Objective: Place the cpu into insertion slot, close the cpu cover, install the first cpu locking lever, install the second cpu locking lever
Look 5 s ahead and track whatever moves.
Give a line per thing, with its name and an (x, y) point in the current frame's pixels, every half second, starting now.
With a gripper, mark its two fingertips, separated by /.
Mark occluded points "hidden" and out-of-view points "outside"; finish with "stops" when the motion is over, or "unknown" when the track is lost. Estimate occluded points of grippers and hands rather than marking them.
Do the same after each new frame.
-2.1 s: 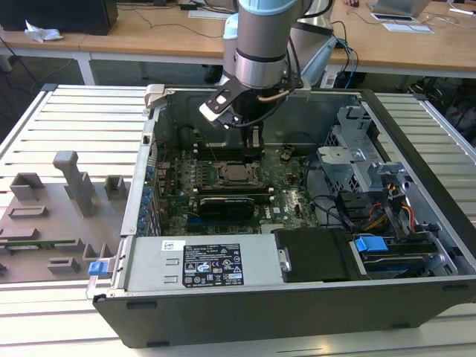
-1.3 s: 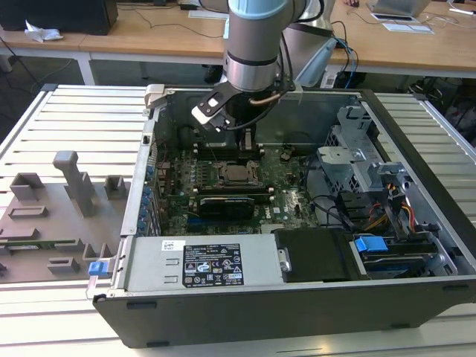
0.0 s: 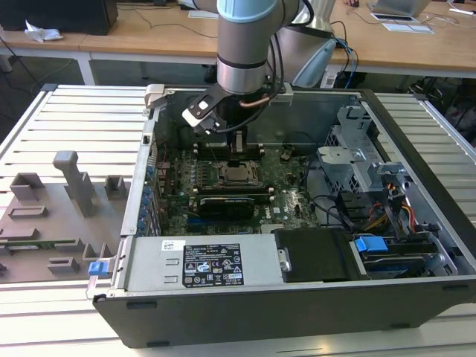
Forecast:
gripper: (234, 166)/(234, 166) (230, 167)/(230, 167) (227, 168)/(227, 168) (223, 170)/(223, 170) (221, 172)/(221, 172) (223, 172)/(223, 172) (228, 172)/(228, 172) (237, 172)/(237, 172) (244, 171)/(244, 171) (244, 168)/(244, 168) (244, 166)/(244, 166)

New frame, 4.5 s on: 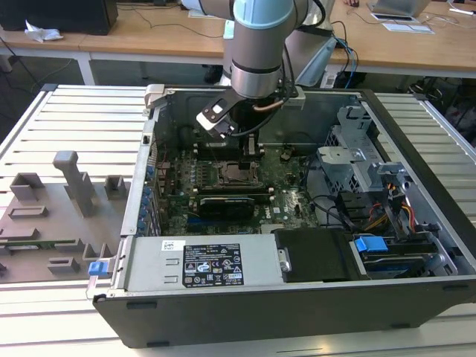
gripper: (244, 168)/(244, 168) (244, 166)/(244, 166) (244, 165)/(244, 165) (245, 164)/(245, 164) (245, 163)/(245, 163) (245, 161)/(245, 161) (245, 157)/(245, 156) (246, 155)/(246, 155) (246, 154)/(246, 154) stops

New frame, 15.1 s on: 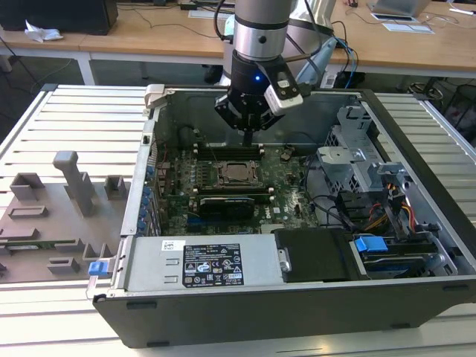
gripper: (247, 145)/(247, 145) (247, 145)/(247, 145) (247, 145)/(247, 145) (247, 145)/(247, 145) (247, 145)/(247, 145) (247, 145)/(247, 145) (247, 146)/(247, 146) (245, 146)/(245, 146) (233, 146)/(232, 146) (221, 147)/(221, 147) (210, 149)/(210, 149)

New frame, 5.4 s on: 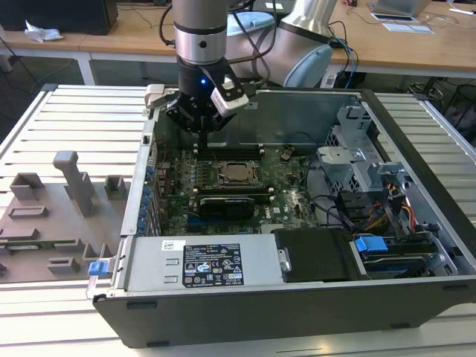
second metal CPU locking lever: (212, 150) (212, 150) (213, 150) (216, 150) (220, 151) (223, 152) (227, 154) (231, 155) stops
gripper: (203, 147)/(203, 147) (200, 143)/(200, 143) (203, 141)/(202, 141) (210, 141)/(209, 141) (219, 141)/(218, 141) (226, 141)/(225, 141) (227, 142)/(227, 142) (230, 142)/(229, 142) (232, 143)/(231, 143) (233, 146)/(232, 146) (232, 148)/(232, 148)

